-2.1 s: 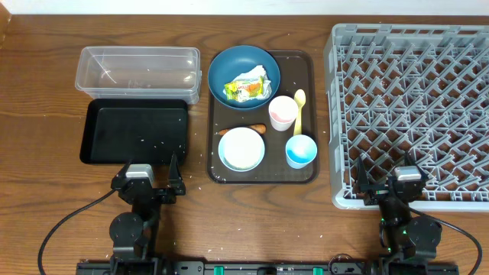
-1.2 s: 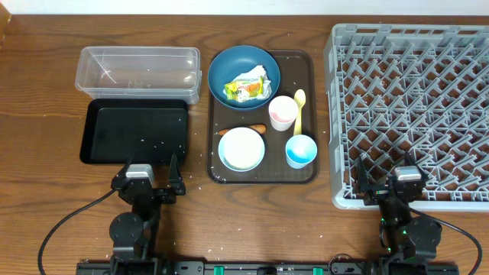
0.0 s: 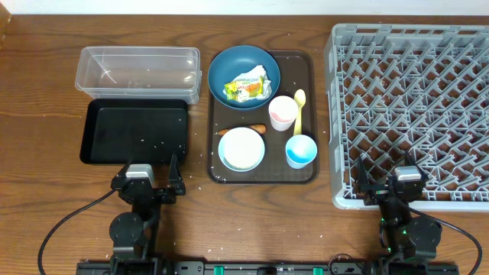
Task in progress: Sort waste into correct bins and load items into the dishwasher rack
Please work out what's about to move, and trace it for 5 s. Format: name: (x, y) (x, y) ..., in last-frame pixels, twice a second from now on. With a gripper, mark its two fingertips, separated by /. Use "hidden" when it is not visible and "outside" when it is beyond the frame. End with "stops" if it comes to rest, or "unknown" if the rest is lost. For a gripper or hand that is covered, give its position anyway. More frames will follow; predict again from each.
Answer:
yellow-green snack wrapper: (244, 89) (244, 89) (244, 89) (244, 89) (244, 89) (244, 89) (245, 89) (240, 82) (202, 58) (157, 71) (151, 76)
crumpled white napkin: (255, 82) (255, 82) (255, 82) (255, 82) (255, 82) (256, 81) (258, 79) (253, 68) (220, 39) (174, 56) (169, 70)
robot's left gripper: (135, 156)/(175, 156) (147, 148)/(187, 154) (149, 91)/(190, 98) (190, 66)/(228, 77) (230, 59)/(259, 77) (238, 73)/(263, 91) (247, 84)/(258, 92) (253, 77)/(254, 77) (209, 41)/(209, 41) (156, 51)/(157, 51) (157, 63)/(164, 63)
robot's right gripper: (360, 157)/(403, 154) (357, 154)/(401, 147) (358, 146)/(403, 135) (361, 110)/(404, 102) (350, 107)/(387, 102) (349, 110)/(386, 105) stops

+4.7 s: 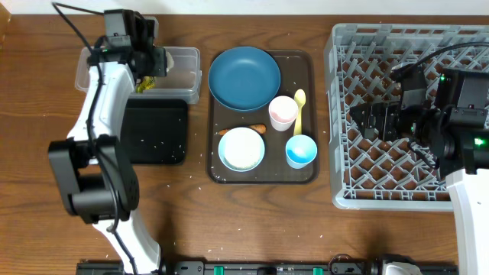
crumpled white napkin: (164, 63) (172, 74) (177, 79) (177, 79) hidden (177, 79) stops
light blue bowl: (241, 149) (241, 149) (241, 149) (241, 149) (241, 149) (241, 149) hidden hidden (237, 147) (216, 139) (192, 131)
robot's left gripper: (158, 60)/(159, 60) (155, 62)/(165, 62) (150, 60)/(170, 61) (151, 43)/(177, 48) (188, 104)/(212, 110) (248, 148)/(269, 156) (257, 155)/(274, 163) (252, 154)/(265, 161) (257, 159)/(259, 160) (255, 158)/(255, 158) (212, 128)/(212, 128)

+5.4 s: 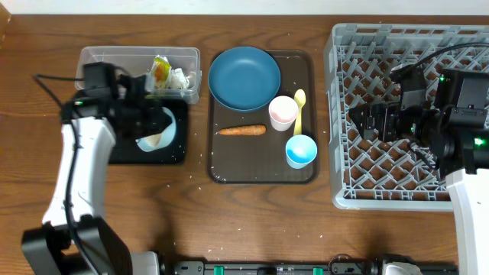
light blue bowl: (154, 129) (151, 124) (149, 117) (145, 113) (142, 113) (139, 114) (139, 113) (150, 115) (159, 118) hidden (238, 151)
white rice: (151, 133) (145, 136) (142, 141) stops
robot's left gripper: (170, 119)/(171, 119) (159, 116)/(159, 116) (143, 107)/(142, 106) (134, 103)/(134, 103) (130, 103)/(130, 103) (130, 103)/(130, 102) (130, 101)/(130, 101) (151, 96)/(151, 96) (194, 114)/(195, 114) (250, 142)/(251, 142) (255, 158)/(262, 162)

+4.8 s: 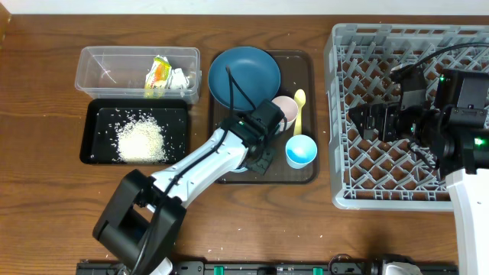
pink cup: (283, 113) (283, 113) (283, 113) (283, 113) (283, 114) (278, 112) (247, 73) (264, 76) (280, 86) stops
robot's left gripper: (256, 159)/(257, 159) (251, 159)/(264, 166) (250, 98)/(270, 105) (261, 103)/(279, 109) (271, 111)/(279, 115) (272, 112)/(273, 113) (231, 72)/(232, 72) (250, 74)/(250, 74) (266, 83)/(266, 83) stops
robot's right gripper: (350, 112)/(385, 107) (350, 112)/(385, 107) (350, 112)/(385, 107) (350, 112)/(385, 107) (350, 112)/(385, 108) (350, 112)/(385, 107) (342, 90)/(375, 79) (298, 100)/(318, 77) (283, 101)/(301, 75) (274, 103)/(287, 82) (274, 101)/(285, 82)

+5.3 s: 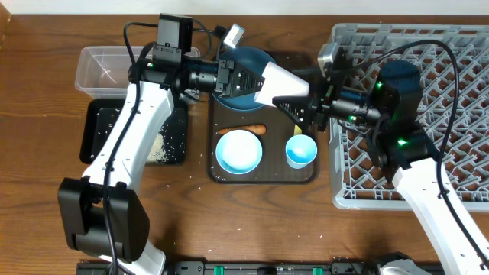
pink cup: (282, 86) (280, 86) (297, 81) (334, 101) (379, 133) (387, 148) (373, 150) (367, 149) (361, 157) (360, 162) (360, 162)
robot's left gripper: (269, 84)/(269, 84) (269, 84)/(269, 84) (268, 84)/(269, 83) (242, 75)/(246, 74) (210, 89)/(216, 88) (197, 97)/(204, 97) (196, 98)/(202, 98) (196, 98)/(202, 98) (196, 99)/(202, 98) (195, 99)/(202, 98) (209, 103)/(220, 103)
robot's right gripper: (274, 99)/(287, 75) (275, 98)/(286, 79) (283, 94)/(294, 77) (344, 97)/(360, 97) (389, 132)/(415, 141) (375, 146)/(400, 156) (363, 142)/(387, 150) (355, 144)/(380, 151) (350, 144)/(382, 152) (348, 141)/(383, 150) (355, 115)/(392, 124)

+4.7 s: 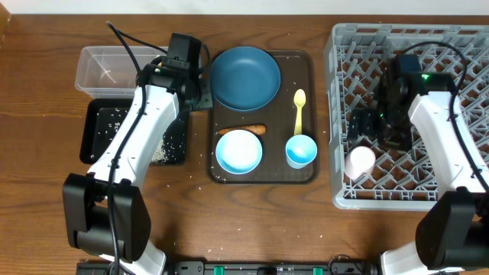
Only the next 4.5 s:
light blue cup: (301, 151) (301, 151) (301, 151) (300, 151) (297, 149) (282, 136) (263, 105) (258, 81) (253, 69) (258, 63)
robot's left gripper: (196, 99)/(202, 98) (234, 116)/(248, 121) (282, 133)/(300, 148) (279, 136)/(292, 144) (283, 139)/(293, 145) (287, 143)/(287, 143) (242, 92)/(243, 92) (248, 80)/(248, 80) (241, 63)/(241, 63) (249, 64)/(249, 63)
robot's right gripper: (349, 138)/(384, 146) (358, 105)/(399, 114) (358, 105)/(399, 113) (358, 105)/(399, 113) (358, 105)/(399, 113) (358, 105)/(399, 113) (336, 84)/(368, 88) (282, 74)/(301, 61) (273, 84)/(282, 62) (259, 86)/(265, 59)

